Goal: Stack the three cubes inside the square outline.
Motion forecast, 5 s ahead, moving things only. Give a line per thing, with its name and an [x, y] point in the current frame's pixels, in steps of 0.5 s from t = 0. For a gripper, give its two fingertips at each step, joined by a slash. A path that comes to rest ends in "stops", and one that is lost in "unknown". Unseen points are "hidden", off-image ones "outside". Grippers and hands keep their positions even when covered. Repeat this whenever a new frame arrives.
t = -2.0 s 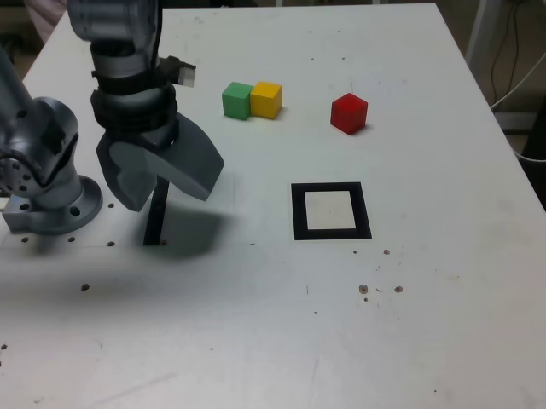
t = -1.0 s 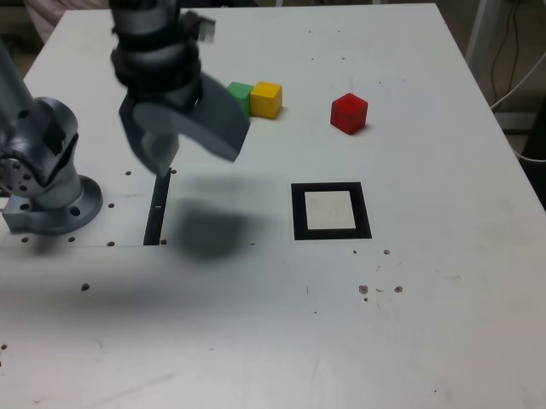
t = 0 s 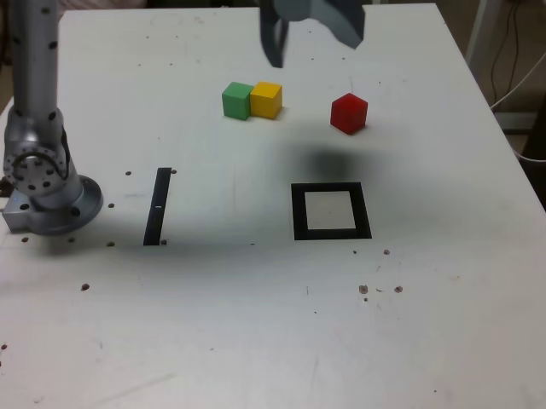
red cube: [349, 113] [349, 113] [349, 113] [349, 113] [349, 113] [351, 114] [353, 115] [353, 118] [345, 133] [338, 148] [332, 170]
gripper: [359, 66]/[288, 57] [371, 74]/[307, 63] [374, 101]/[313, 88] [383, 106]/[323, 93] [383, 116]/[324, 102] [382, 131]/[333, 119] [372, 133]/[337, 126] [362, 131]/[339, 126] [365, 102]/[339, 100] [338, 147]/[309, 142] [347, 190]/[317, 185]

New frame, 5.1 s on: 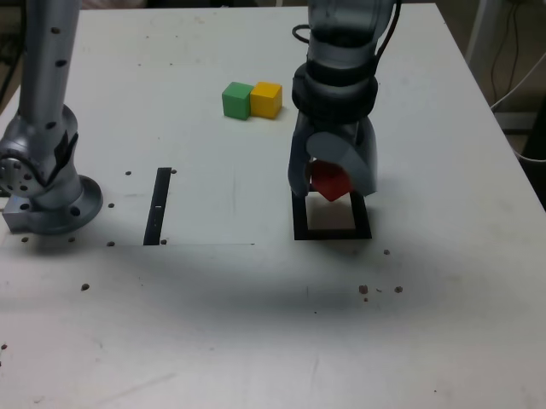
red cube: [332, 176] [325, 192] [322, 201] [324, 200] stops
gripper: [345, 195]/[315, 189] [339, 208]/[309, 202] [344, 219]/[306, 210] [374, 220]/[306, 206] [368, 218]/[297, 202] [351, 156]/[275, 149] [363, 105]/[297, 123] [309, 65]/[273, 98] [285, 82]/[270, 116] [278, 69]/[275, 105] [267, 83]/[265, 116]

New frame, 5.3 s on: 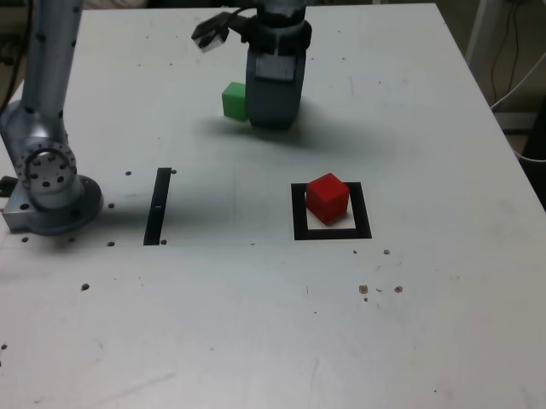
yellow cube: hidden hidden hidden hidden hidden hidden [318, 141] [329, 165] [332, 171] [332, 174] [328, 175]
gripper: [273, 95]/[270, 124] [273, 105]/[271, 125] [270, 109]/[269, 121] [274, 86]/[273, 97] [302, 76]/[291, 86] [314, 112]/[291, 116] [327, 151]/[303, 153] [338, 187]/[314, 187] [341, 190]/[318, 190] [343, 192]/[317, 192] [377, 193]/[304, 192]

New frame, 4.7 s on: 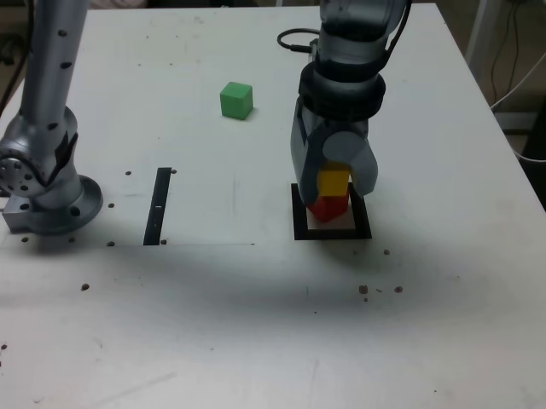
green cube: [236, 101] [236, 101] [236, 101] [236, 101] [236, 101] [236, 101] [236, 101] [238, 99] [247, 92] [256, 86] [268, 84]
gripper: [353, 194]/[318, 194] [375, 193]/[302, 192] [366, 181]/[292, 181] [293, 107]/[220, 103] [248, 79]/[182, 62] [248, 107]/[187, 85] [261, 112]/[205, 91] [254, 113]/[217, 103] [241, 111]/[221, 106] [236, 110]/[227, 108] [275, 85]/[264, 83]

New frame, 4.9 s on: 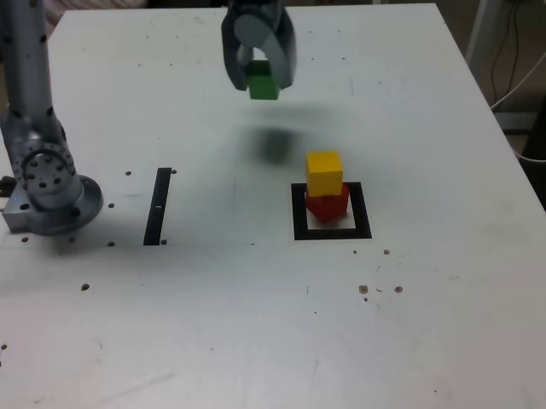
green cube: [264, 80] [284, 98] [300, 117] [309, 129] [317, 141] [321, 147] stops
gripper: [270, 86]/[259, 85] [292, 102]/[279, 100] [307, 123]/[294, 120] [317, 141]/[304, 139] [328, 149]/[307, 146] [351, 160]/[309, 154] [369, 164]/[307, 154] [365, 147]/[283, 135] [277, 123]/[193, 108] [203, 170]/[126, 152] [176, 201]/[102, 180]

